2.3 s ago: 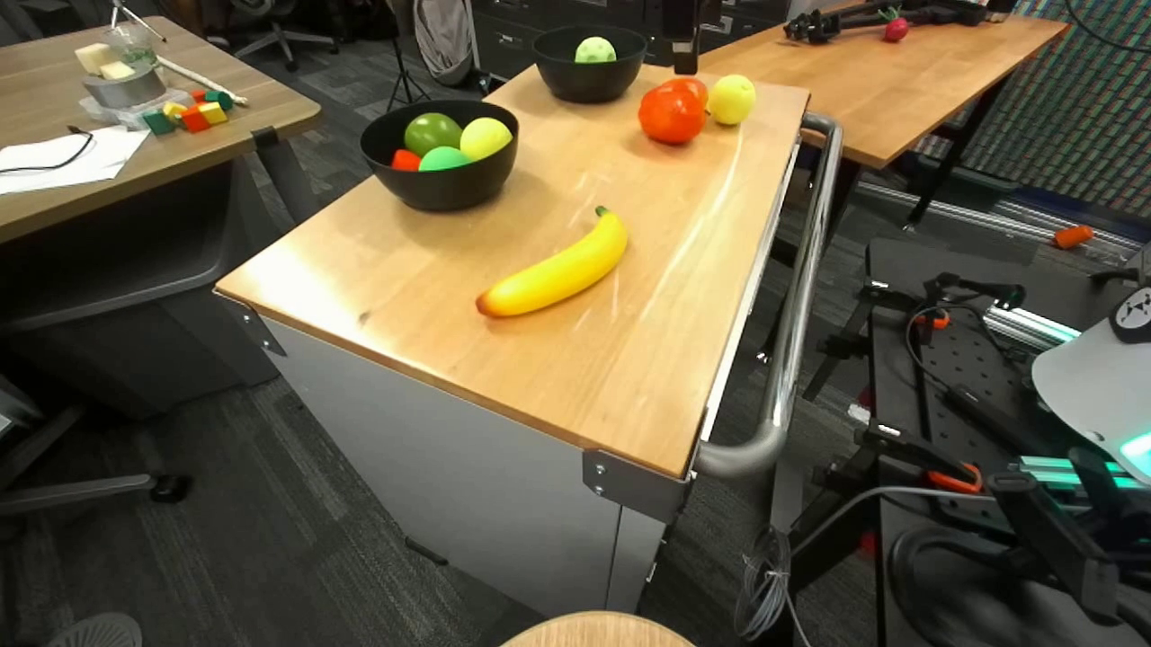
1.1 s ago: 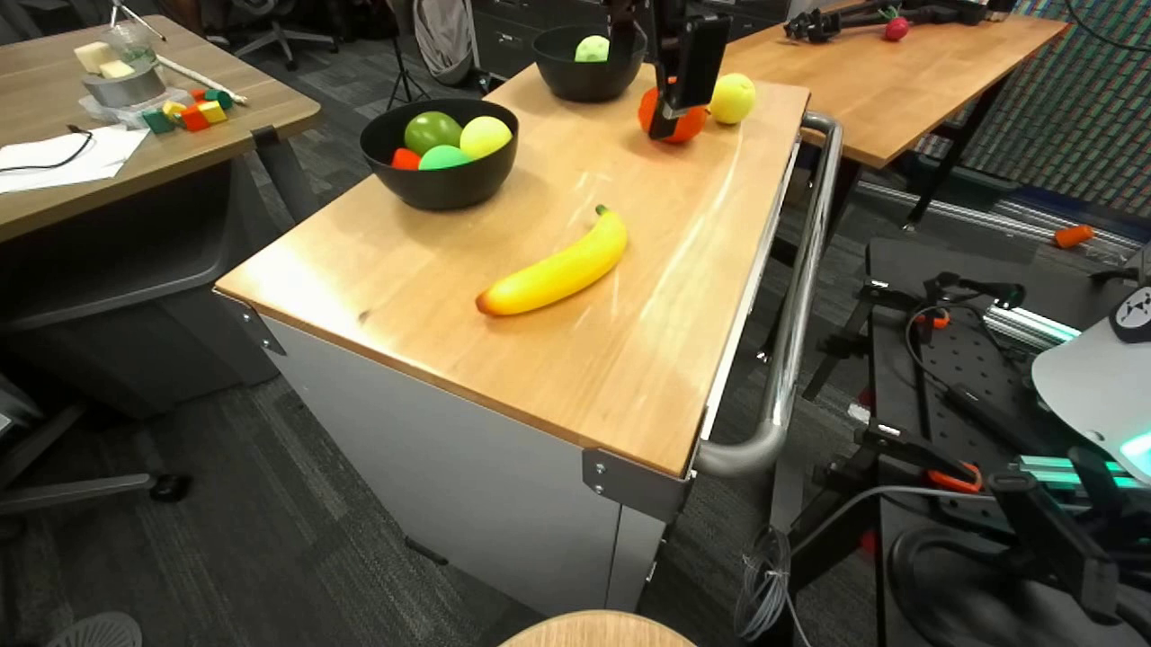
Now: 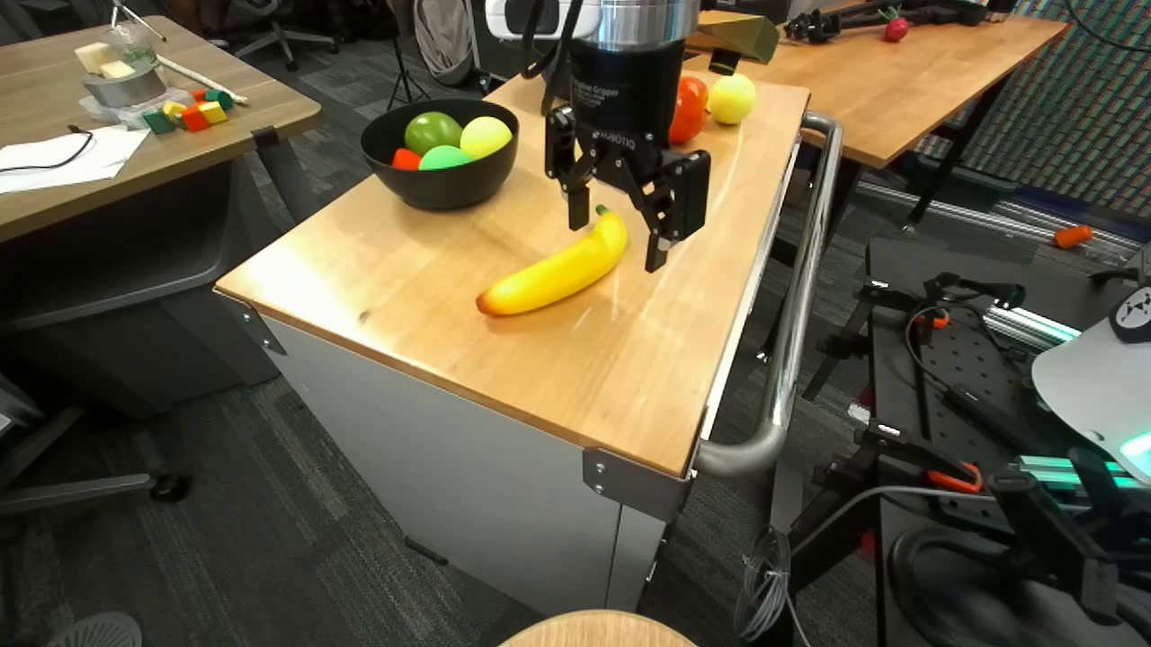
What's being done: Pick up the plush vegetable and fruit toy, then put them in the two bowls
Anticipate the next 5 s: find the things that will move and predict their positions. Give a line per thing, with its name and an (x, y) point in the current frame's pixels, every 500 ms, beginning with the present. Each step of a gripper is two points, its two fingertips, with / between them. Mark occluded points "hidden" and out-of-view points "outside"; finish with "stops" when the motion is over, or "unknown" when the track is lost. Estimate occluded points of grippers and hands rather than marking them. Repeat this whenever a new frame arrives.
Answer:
yellow banana: (559, 271) (558, 274) (534, 205) hidden hidden hidden (646, 4) (636, 6) (623, 9) (611, 12) (592, 30)
gripper: (581, 230)/(653, 267) (579, 262)/(619, 281) (561, 190)/(589, 211) outside outside outside outside/(605, 4) outside/(629, 20) (638, 6)/(617, 28) outside/(590, 15) (594, 9)/(573, 30)

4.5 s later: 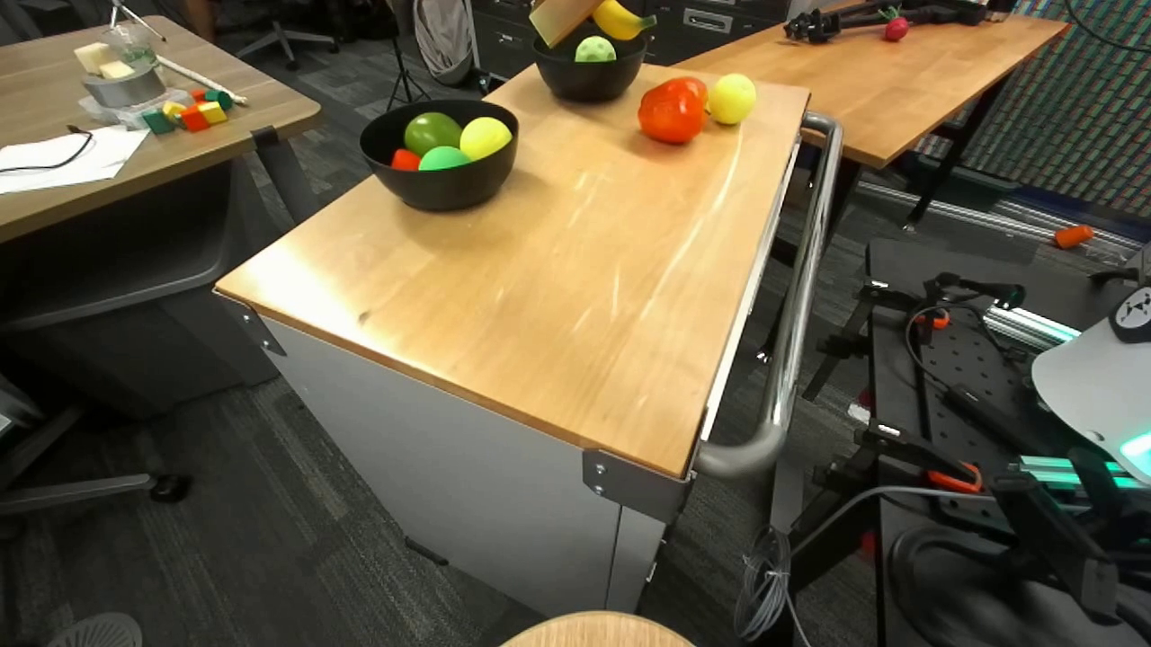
yellow banana: (610, 13) (591, 31) (571, 34) (554, 36) stops
gripper: outside/(588, 15) (594, 10)/(572, 31) outside/(544, 43) outside outside outside outside (602, 35)/(531, 88) (679, 40)/(628, 113) (651, 6)/(578, 35) (631, 4)/(560, 10)

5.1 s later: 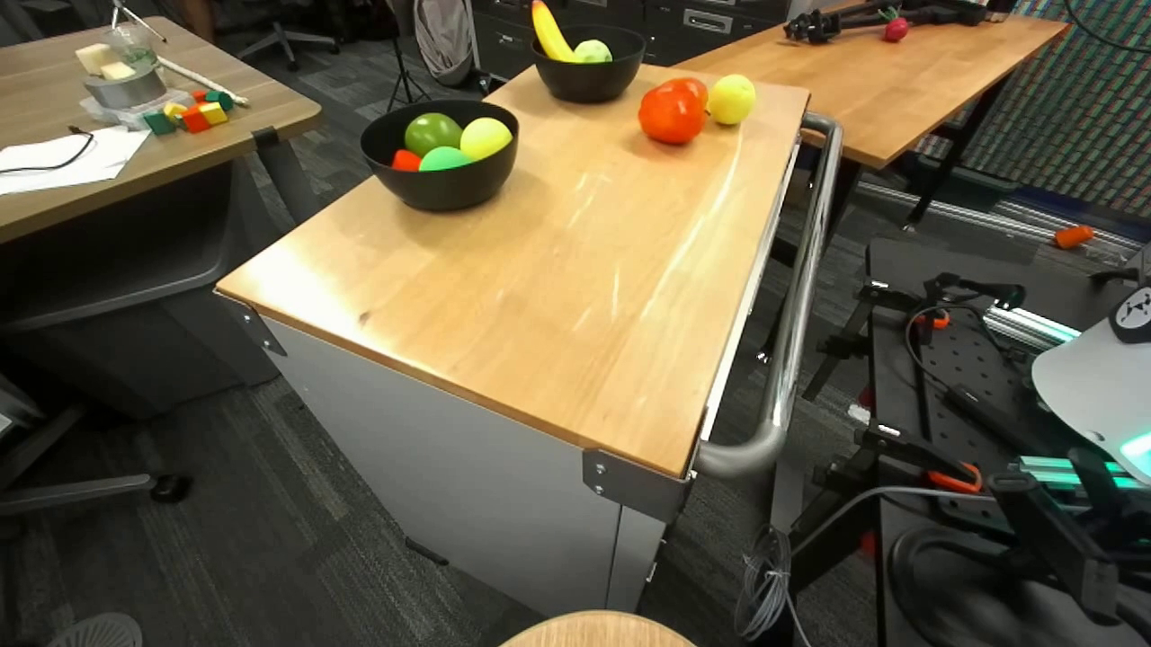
red bell pepper: (673, 111) (673, 111) (673, 111) (669, 113) (665, 115) (662, 116) (664, 115) hidden hidden (600, 14) (605, 31)
gripper: (632, 3)/(560, 9) (660, 18)/(612, 28) (691, 24)/(656, 39) (688, 55)/(659, 82) (685, 82)/(657, 110) (687, 106)/(658, 135) (673, 97)/(646, 120) outside outside (625, 23)/(586, 30) (628, 34)/(584, 41)

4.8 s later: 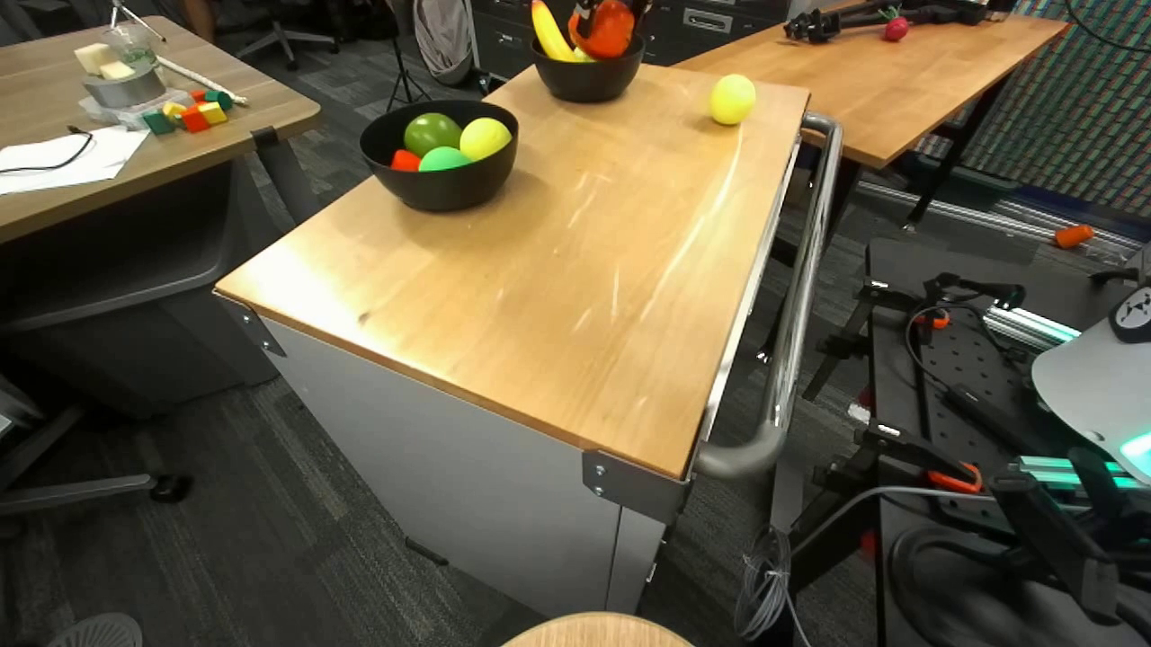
yellow lemon: (730, 99) (730, 99) (730, 99) (730, 99) (730, 99) (730, 99) (703, 68) (676, 38) (419, 2) (364, 71) (395, 92)
gripper: (628, 31)/(584, 38) (632, 28)/(586, 36) outside (798, 8)/(746, 24) (762, 39)/(713, 58) (754, 74)/(707, 96) (726, 90)/(698, 104) outside outside/(382, 1) (363, 64)/(332, 84) (395, 82)/(370, 106)

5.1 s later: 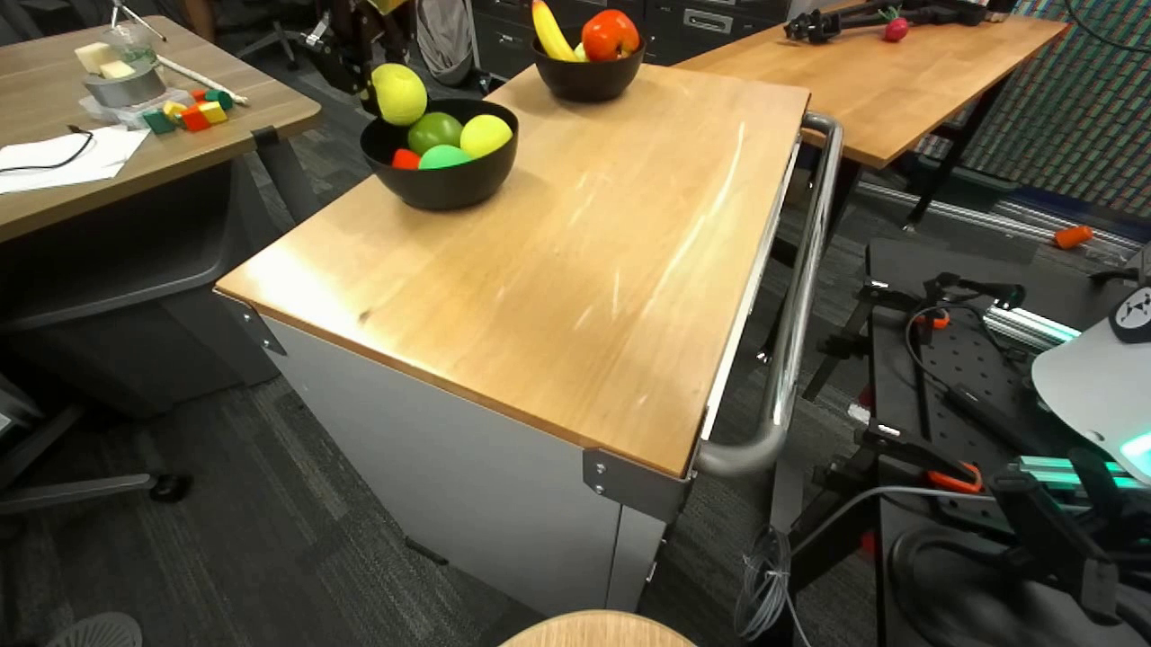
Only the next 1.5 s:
yellow lemon: (399, 95) (408, 102) (406, 126) (406, 126)
gripper: (400, 86)/(376, 111) (431, 54)/(388, 99) outside outside

